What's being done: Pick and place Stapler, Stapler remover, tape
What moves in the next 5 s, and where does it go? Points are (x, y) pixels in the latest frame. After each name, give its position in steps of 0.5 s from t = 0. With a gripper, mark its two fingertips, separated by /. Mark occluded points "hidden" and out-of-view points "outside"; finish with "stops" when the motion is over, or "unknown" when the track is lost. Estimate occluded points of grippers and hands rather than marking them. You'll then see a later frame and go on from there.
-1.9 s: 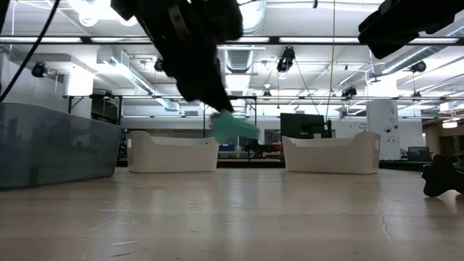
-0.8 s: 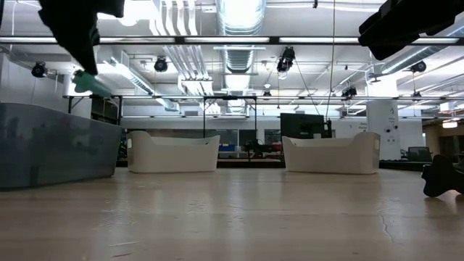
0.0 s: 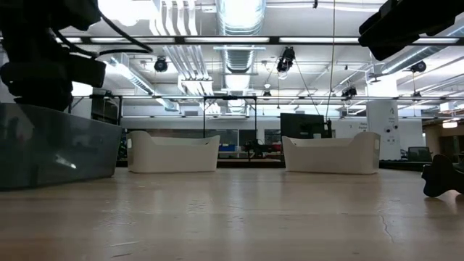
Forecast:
black staple remover: (443, 177) (443, 177) (443, 177) (443, 177) (443, 177) (443, 177) (446, 179) (385, 90) (349, 27) stops
robot's left gripper: (60, 140)/(59, 140) (75, 131)/(75, 130) (166, 43)/(164, 24) outside outside outside outside outside (249, 14)/outside (310, 21)/outside (321, 9)/outside
robot's right gripper: (362, 44)/(362, 44) (372, 63)/(372, 63) (406, 102)/(403, 110) (453, 128)/(451, 140) outside outside (455, 176)/(455, 176) (380, 90)/(380, 90) (349, 30)/(349, 31) stops

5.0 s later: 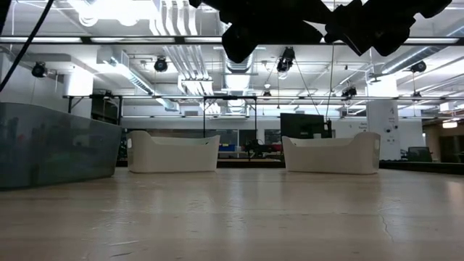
black staple remover: (349, 27) (341, 33) (337, 27) (339, 28) (333, 38) (228, 64) (123, 89) hidden hidden hidden hidden
robot's left gripper: (321, 9)/outside (324, 20)/(334, 0) (326, 16)/(330, 8) (329, 10)/(330, 10) (325, 18)/(325, 18) (230, 71)/(230, 71) (87, 74)/(87, 74) (34, 124)/(34, 124) (55, 121)/(55, 123) (108, 87)/(111, 88) outside
robot's right gripper: (347, 32)/(347, 32) (342, 37)/(342, 38) (338, 29)/(338, 30) (341, 35)/(341, 35) (343, 30)/(339, 39) (346, 25)/(335, 45) (347, 29)/(337, 48) (349, 35)/(339, 53) (350, 37)/(340, 55) (377, 41)/(359, 62) outside/(448, 127)

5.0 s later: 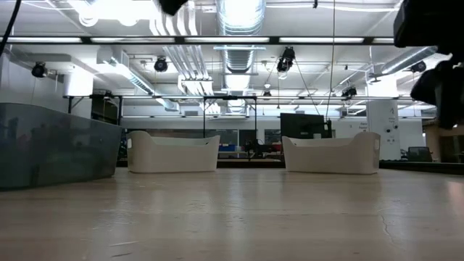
robot's left gripper: outside outside outside outside outside outside outside (294, 0)/outside outside outside outside
robot's right gripper: outside/(448, 127) outside outside outside outside outside (384, 72)/(384, 72) outside outside outside outside

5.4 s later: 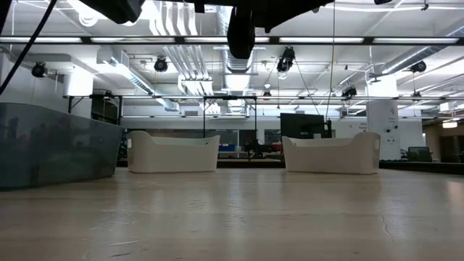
green tape dispenser: hidden hidden hidden (264, 36) (183, 43) (95, 82) hidden hidden hidden hidden hidden
robot's left gripper: outside outside outside (313, 13)/(314, 13) (184, 42)/(184, 42) (87, 90)/(88, 90) (54, 139)/(55, 139) (75, 133)/(80, 134) (102, 106)/(104, 108) (166, 53)/(166, 53) (230, 4)/(230, 4)
robot's right gripper: outside outside outside outside outside outside outside outside outside outside (285, 39)/(285, 39)

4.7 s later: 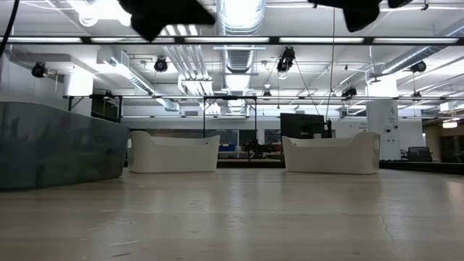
robot's left gripper: (211, 6)/(211, 6) (217, 38)/(217, 37) (152, 37)/(152, 37) (125, 31)/(125, 30) (114, 54)/(114, 54) stops
robot's right gripper: (307, 1)/(306, 2) (292, 45)/(292, 45) (341, 42)/(341, 42) (361, 40)/(361, 40) (379, 58)/(379, 58) (384, 64)/(384, 64) stops

